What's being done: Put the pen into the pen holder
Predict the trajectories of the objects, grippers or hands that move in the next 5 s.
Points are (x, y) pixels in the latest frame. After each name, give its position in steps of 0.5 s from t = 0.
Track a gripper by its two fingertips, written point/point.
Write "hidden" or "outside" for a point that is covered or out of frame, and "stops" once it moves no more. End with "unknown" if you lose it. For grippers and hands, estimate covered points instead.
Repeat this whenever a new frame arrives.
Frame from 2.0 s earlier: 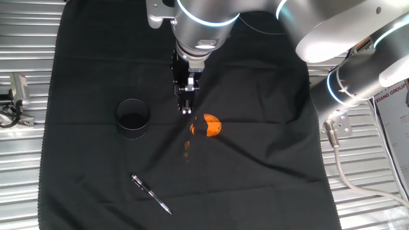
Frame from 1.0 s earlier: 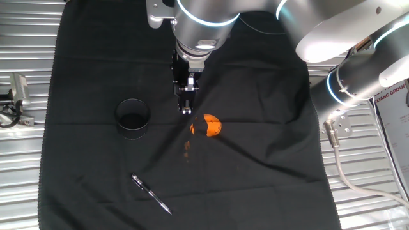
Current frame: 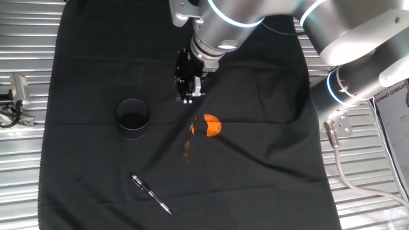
gripper: (181, 101)/(177, 83) (179, 95)/(177, 89) (178, 92)/(178, 92) (179, 92)/(179, 92) (179, 92)/(179, 92) (179, 93)/(179, 93) (179, 93)/(179, 93) (171, 115)/(171, 115) (162, 131)/(162, 131) (157, 140)/(157, 140) (150, 151)/(150, 151)

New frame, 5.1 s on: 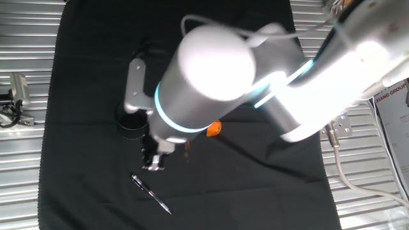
gripper: (145, 155)/(145, 155) (140, 159)/(140, 159) (142, 164)/(142, 164) (146, 168)/(146, 168) stops

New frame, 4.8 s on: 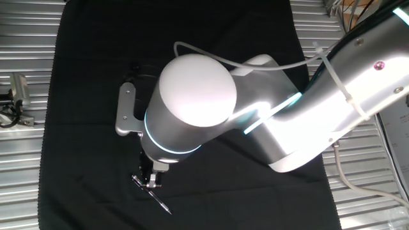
gripper: (146, 169)/(146, 169) (147, 169)/(147, 169) (148, 177)/(148, 177) (150, 188)/(150, 188) (154, 192)/(154, 192) (154, 198)/(154, 198) stops

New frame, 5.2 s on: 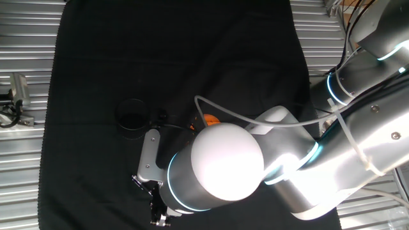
gripper: (156, 201)/(156, 201) (155, 205)/(156, 198) (156, 206)/(157, 198) (156, 207)/(158, 199) (158, 206)/(159, 199) (159, 206)/(160, 198) (159, 206)/(160, 199) (159, 209)/(161, 195) (159, 210)/(161, 195) (159, 210)/(161, 196) (159, 207)/(160, 199)

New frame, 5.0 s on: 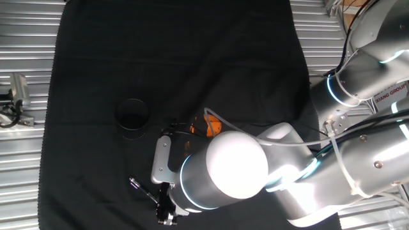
black and silver pen: (150, 195) (150, 196) (148, 198) (144, 202) (144, 200) (143, 200) (142, 200) (142, 200) (141, 200) (142, 194) (143, 188)
gripper: (159, 207)/(160, 199) (159, 207)/(160, 200) (159, 207)/(160, 200) (160, 205)/(160, 203) (160, 203)/(160, 201) (158, 204)/(159, 201) (158, 202)/(159, 199) (159, 203)/(159, 200) (158, 202)/(158, 199) (160, 195)/(160, 192) (162, 186)/(162, 183)

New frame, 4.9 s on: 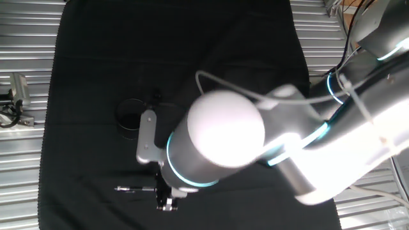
black and silver pen: (142, 189) (145, 181) (150, 172) (157, 158) (163, 146) (167, 137) (167, 131) (165, 126) (163, 122) (162, 119) (160, 119)
gripper: (161, 189)/(161, 186) (164, 182)/(164, 179) (168, 172)/(168, 169) (174, 158)/(174, 156) (181, 145)/(181, 142) (184, 135)/(183, 133) (185, 132)/(185, 129) (184, 123)/(183, 121) (181, 118)/(181, 116) (177, 117)/(177, 114) (176, 118)/(176, 116)

